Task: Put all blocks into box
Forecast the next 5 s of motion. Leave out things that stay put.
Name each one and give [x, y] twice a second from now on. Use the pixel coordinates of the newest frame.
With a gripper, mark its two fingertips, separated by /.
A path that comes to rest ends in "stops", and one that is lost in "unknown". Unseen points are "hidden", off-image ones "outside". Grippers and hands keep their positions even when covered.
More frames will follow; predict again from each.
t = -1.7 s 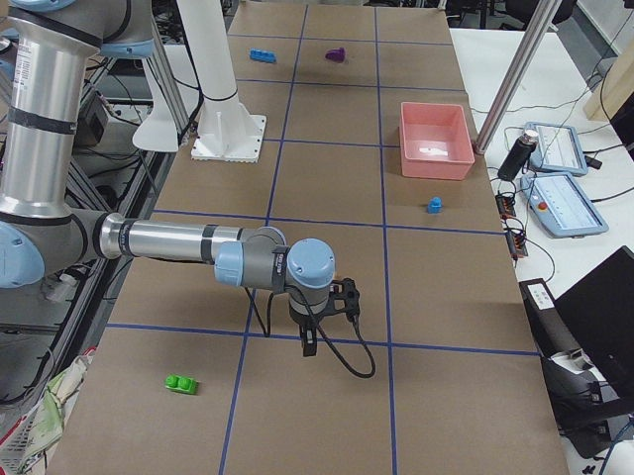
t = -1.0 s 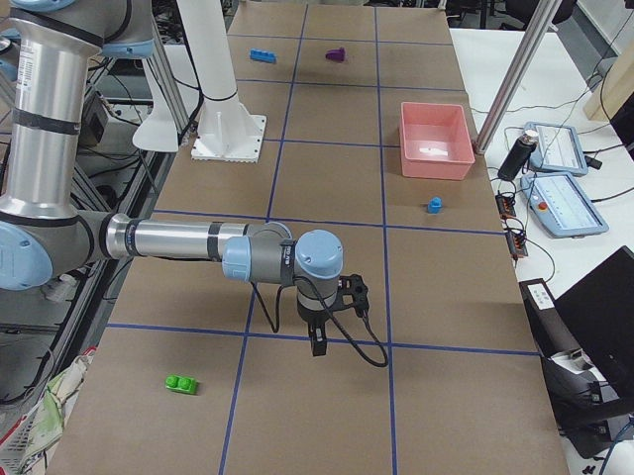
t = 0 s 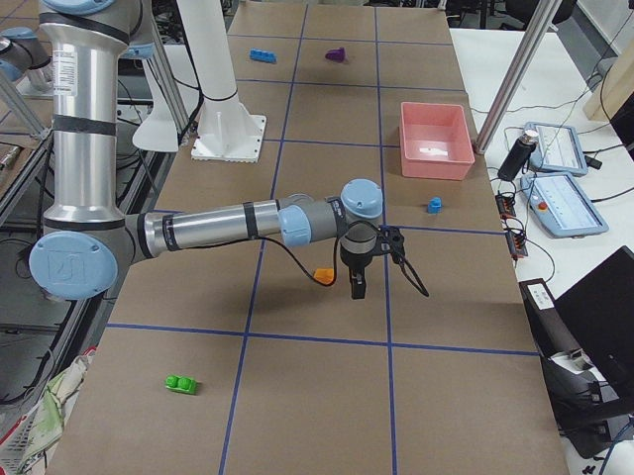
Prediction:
orange block: [325, 276] [325, 276] [325, 276] [326, 274] [328, 269] [376, 225] [426, 176] [439, 144] [435, 137] [430, 142] [424, 146]
robot's left gripper: outside/[376, 1] outside/[376, 2] outside/[376, 3] outside/[375, 3] outside/[375, 3] outside/[375, 3] outside/[375, 5] outside/[375, 7] [388, 7]/[379, 13] [380, 26]/[372, 32] [356, 42]/[348, 50]
robot's right gripper: [351, 268]/[356, 298] [345, 246]/[343, 271] [330, 259]/[326, 284] [329, 268]/[326, 286] [332, 267]/[331, 276] [375, 226]/[375, 235] [432, 173]/[432, 182] [449, 135]/[448, 142] [435, 137]/[433, 148] [437, 132]/[435, 148] [448, 127]/[446, 145]

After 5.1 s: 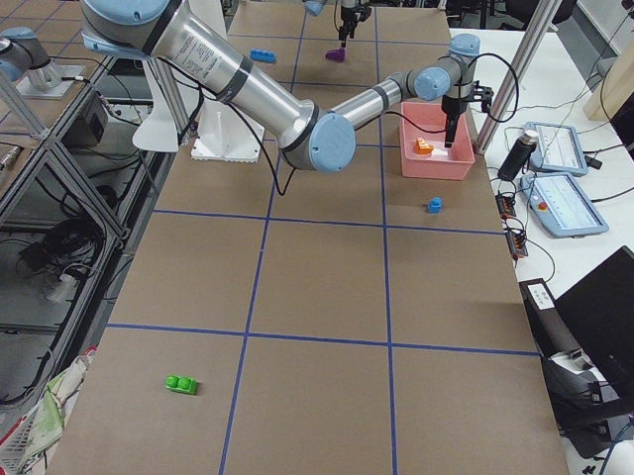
purple block: [336, 54] [337, 54] [339, 55] [364, 60] [388, 65] [413, 81] [426, 93] hidden hidden [418, 130] [418, 130]
robot's left gripper: [352, 45]/[345, 53] [345, 53]/[337, 60] [343, 58]/[340, 61] [358, 61]/[355, 64] [389, 65]/[388, 68] [424, 79]/[426, 83] [430, 105]/[431, 110] [427, 114]/[429, 121] [427, 109]/[429, 123] stops
robot's right gripper: [449, 130]/[447, 148] [448, 138]/[447, 156] [446, 141]/[445, 159] [448, 143]/[447, 161] [447, 150]/[447, 169] [446, 159]/[447, 178] [446, 163]/[446, 182] [445, 167]/[445, 185] [440, 186]/[441, 205] [430, 201]/[432, 219] [433, 206]/[435, 216]

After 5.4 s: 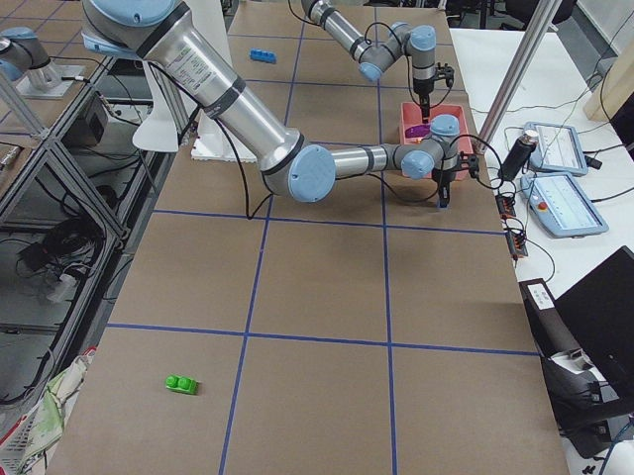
small blue block: [443, 203] [457, 170] [460, 153] [463, 138] [458, 146] [454, 155] [452, 160] stops
robot's left gripper: [424, 113]/[425, 126] [423, 114]/[424, 127] [424, 109]/[423, 121] [428, 96]/[425, 106] [425, 78]/[423, 85] [399, 57]/[396, 63] [358, 42]/[354, 47] [320, 33]/[314, 38] [299, 37]/[292, 43] [282, 50]/[274, 57] [274, 58]/[267, 64]
robot's right gripper: [443, 200]/[444, 207] [456, 171]/[455, 178] [470, 138]/[467, 145] [465, 136]/[462, 144] [465, 132]/[461, 149] [470, 138]/[468, 155] [441, 175]/[443, 196] [375, 220]/[377, 245] [331, 245]/[331, 272] [324, 249]/[325, 277] [324, 248]/[325, 276]

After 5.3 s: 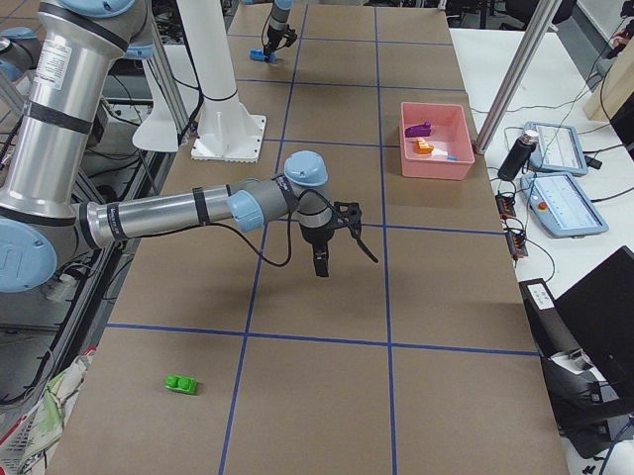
long blue block: [263, 56] [272, 56] [281, 56] [314, 58] [360, 70] [402, 85] [423, 99] [430, 126] [433, 139] stops
robot's left gripper: [273, 61]/[268, 66] [272, 62]/[269, 65] [286, 61]/[284, 63] [324, 62]/[322, 64] [367, 70]/[367, 72] [417, 85]/[418, 88] [435, 95]/[439, 98] [441, 101]/[447, 107] [437, 101]/[444, 111] [427, 96]/[428, 106] [421, 77]/[417, 86]
robot's right gripper: [325, 248]/[325, 276] [325, 246]/[326, 274] [336, 242]/[338, 269] [358, 237]/[360, 264] [374, 233]/[377, 260] [381, 230]/[385, 256] [381, 230]/[385, 256] [379, 231]/[383, 257] [351, 244]/[353, 271] [288, 290]/[287, 321] [222, 348]/[215, 383]

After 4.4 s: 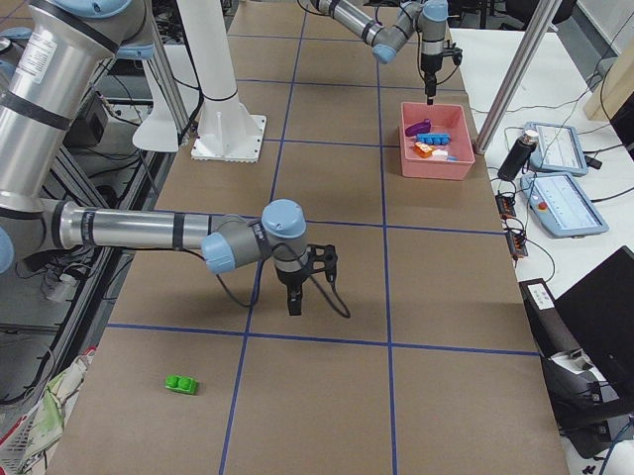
green block: [181, 384] [181, 384] [182, 384] [188, 377] [194, 370] hidden hidden [434, 209] [440, 187] [449, 153] [442, 149]
robot's left gripper: [428, 99]/[430, 108] [421, 79]/[418, 88] stops
robot's right gripper: [300, 281]/[300, 311] [231, 340]/[226, 374] [192, 370]/[183, 405] [191, 375]/[185, 399] [202, 368]/[200, 381] [270, 348]/[268, 361] [366, 314]/[364, 327] [433, 237]/[433, 248] [448, 179]/[447, 187] [460, 147]/[459, 154] [452, 134]/[450, 143]

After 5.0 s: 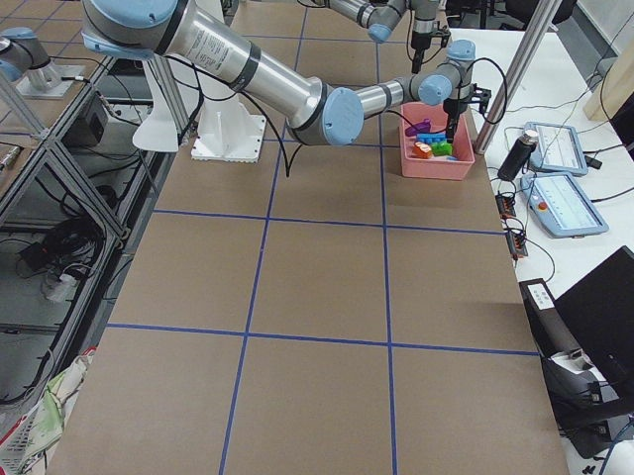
robot's left gripper: [418, 77]/[414, 86] [418, 77]/[414, 86] [427, 60]/[422, 70] [430, 19]/[422, 29] [395, 10]/[387, 18] [376, 5]/[370, 14] [365, 2]/[361, 9] outside/[355, 6] stops
robot's right gripper: [453, 135]/[450, 143] [455, 131]/[450, 148] [467, 155]/[468, 173] [453, 195]/[457, 218] [390, 250]/[395, 278] [327, 295]/[328, 328] [308, 310]/[306, 344] [313, 303]/[312, 338] [319, 298]/[319, 332] [328, 293]/[330, 326] [330, 292]/[329, 325]

